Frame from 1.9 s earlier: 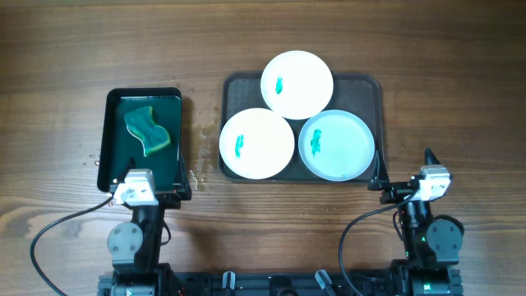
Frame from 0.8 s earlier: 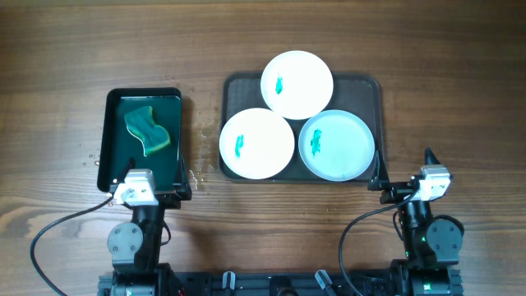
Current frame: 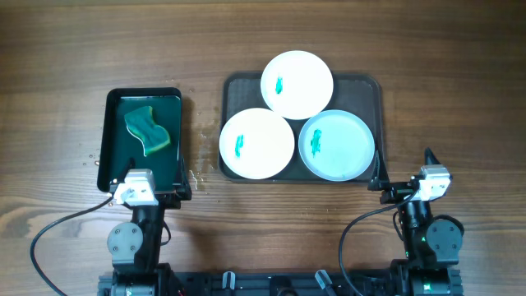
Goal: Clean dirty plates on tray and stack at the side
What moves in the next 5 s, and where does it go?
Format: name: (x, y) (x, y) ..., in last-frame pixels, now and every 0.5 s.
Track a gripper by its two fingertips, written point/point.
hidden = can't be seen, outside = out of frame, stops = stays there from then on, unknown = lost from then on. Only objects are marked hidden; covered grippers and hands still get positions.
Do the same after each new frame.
green sponge: (147, 131) (147, 131) (147, 131) (147, 131) (147, 131) (145, 129) (143, 126) (141, 124) (144, 138) (159, 129) (244, 135)
robot's left gripper: (132, 158)/(177, 157) (139, 143)/(189, 155) (135, 132)/(183, 136) (111, 145)/(144, 121) (118, 132)/(147, 107) (126, 137)/(151, 118) (139, 128)/(142, 126) (131, 114)/(131, 114) (135, 133)/(135, 133) (153, 120)/(153, 120) (255, 122)/(255, 122)

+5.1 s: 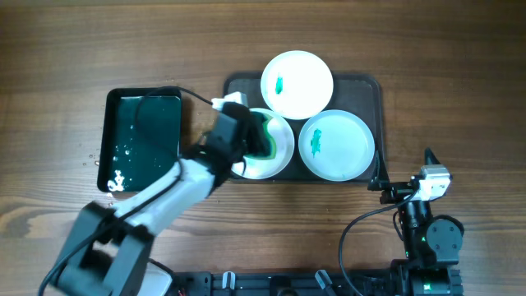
robot's left gripper: (261, 126)/(261, 126) (246, 131)/(280, 124) (184, 98)/(220, 79) (143, 121)/(175, 94) (143, 123)/(175, 96) (143, 123)/(175, 96) (143, 123)/(175, 96) (143, 123)/(175, 96) (168, 120)/(193, 102) (234, 118)/(248, 111) (257, 129)/(272, 125)
robot's right gripper: (380, 151)/(425, 148) (380, 151)/(425, 148) (380, 151)/(425, 148) (386, 147)/(424, 140) (391, 91)/(437, 83) (307, 63)/(322, 64) (276, 113)/(289, 108) (285, 129)/(296, 125) (291, 132)/(296, 130) (291, 133)/(292, 132) (289, 132)/(291, 131)

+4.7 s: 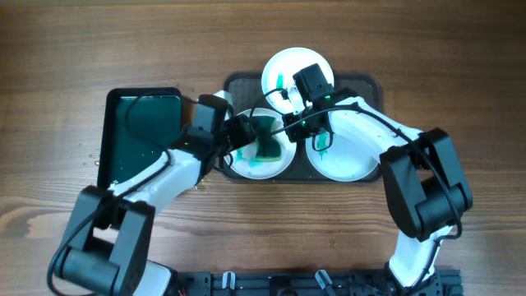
green sponge: (265, 138) (265, 138) (265, 138) (253, 139) (254, 142) (258, 143) (252, 143) (250, 141) (252, 136) (241, 136) (197, 132)
white plate: (259, 143) (259, 143) (259, 143) (258, 143) (257, 143) (257, 143) (257, 143) (257, 143) (256, 143) (256, 142) (265, 125)
robot's left gripper: (244, 129)/(258, 123) (258, 132)/(275, 127) (262, 132)/(266, 131) (244, 134)/(244, 134) (252, 132)/(252, 132) (242, 139)/(272, 133) (254, 137)/(255, 137) (230, 137)/(230, 137) (254, 140)/(254, 140) (234, 129)/(234, 129) (180, 106)/(180, 105)
robot's right gripper: (289, 132)/(291, 131) (289, 132)/(291, 131) (289, 131)/(290, 131) (289, 131)/(290, 131) (288, 131)/(290, 130) (288, 131)/(290, 130) (288, 130)/(290, 130) (287, 130)/(290, 129) (287, 130)/(290, 129) (288, 129)/(288, 129) (296, 107)/(296, 107)

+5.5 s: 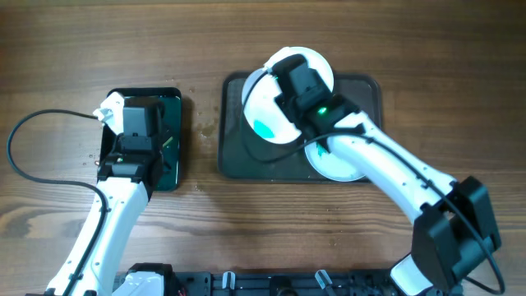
green sponge: (154, 130) (153, 131) (152, 132) (152, 132) (152, 132) (152, 132) (157, 129) (157, 129) (160, 127) (172, 119) (214, 111)
white plate: (275, 106) (270, 95) (270, 82) (326, 66) (408, 66) (425, 90) stops
white plate: (298, 81) (298, 81) (298, 81) (298, 81) (298, 81) (298, 81) (298, 81) (298, 81) (294, 86) (271, 110) (263, 124)
robot's left gripper: (139, 124)/(139, 124) (136, 127)/(136, 126) (136, 127)/(136, 126) (137, 127)/(137, 127) (137, 127)/(137, 127) (137, 127)/(137, 127) (142, 124)/(142, 123) (142, 123)/(142, 123) (142, 123)/(142, 123) (152, 118)/(152, 118) (203, 99)/(203, 99)
robot's right gripper: (296, 82)/(296, 82) (266, 66)/(266, 66) (264, 81)/(264, 81) (364, 44)/(364, 44) (465, 88)/(465, 89) (456, 88)/(468, 100) (347, 47)/(372, 46) (323, 75)/(337, 72) (325, 80)/(328, 79) (302, 85)/(302, 85) (292, 108)/(292, 108)

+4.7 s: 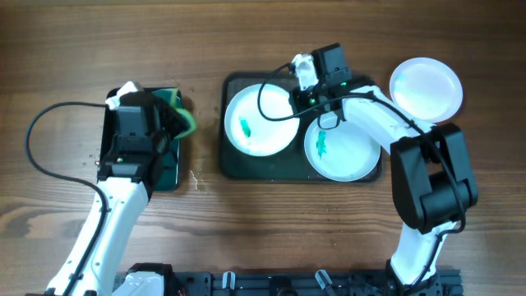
green sponge: (178, 115) (238, 108) (257, 126) (248, 126) (251, 111) (251, 120) (258, 126) (244, 124) (186, 119) (152, 127) (146, 129)
white plate: (262, 120) (264, 127) (263, 123) (262, 123) (262, 123) (262, 123) (263, 123) (262, 121) (269, 112) (277, 85) (292, 79)
robot's left gripper: (167, 108)/(167, 108) (235, 102)/(235, 102) (254, 122)/(254, 122) (232, 112)/(232, 112) (254, 104)/(254, 104) (242, 118)/(243, 118) (251, 119)/(251, 119) (234, 123)/(234, 123) (186, 95)/(186, 95) (131, 123)/(131, 123) (131, 123)/(131, 123)
robot's right gripper: (290, 102)/(291, 101) (292, 113)/(292, 112) (292, 111)/(293, 111) (292, 111)/(292, 111) (292, 111)/(292, 110) (291, 110)/(292, 110) (291, 109)/(291, 109) (291, 109)/(292, 109) (294, 103)/(294, 103) (289, 55)/(289, 55) (281, 47)/(281, 47)

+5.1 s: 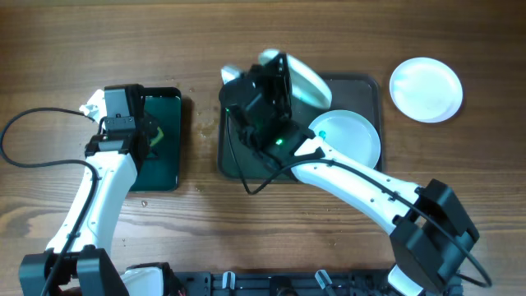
white plate: (295, 79) (352, 54) (413, 83) (426, 89) stops
light blue plate: (342, 146) (342, 146) (342, 146) (342, 146) (343, 144) (344, 140) (344, 132) (343, 134) (339, 144) (336, 146) (326, 139)
robot's right gripper: (281, 57)/(281, 57) (392, 39)/(392, 39) (466, 94)/(470, 99) (393, 78)/(413, 83) (354, 125)/(373, 113) (354, 136)/(373, 125) (348, 117)/(373, 104) (349, 129)/(373, 120) (353, 153)/(375, 154) (358, 165)/(369, 168) (354, 134)/(355, 135)

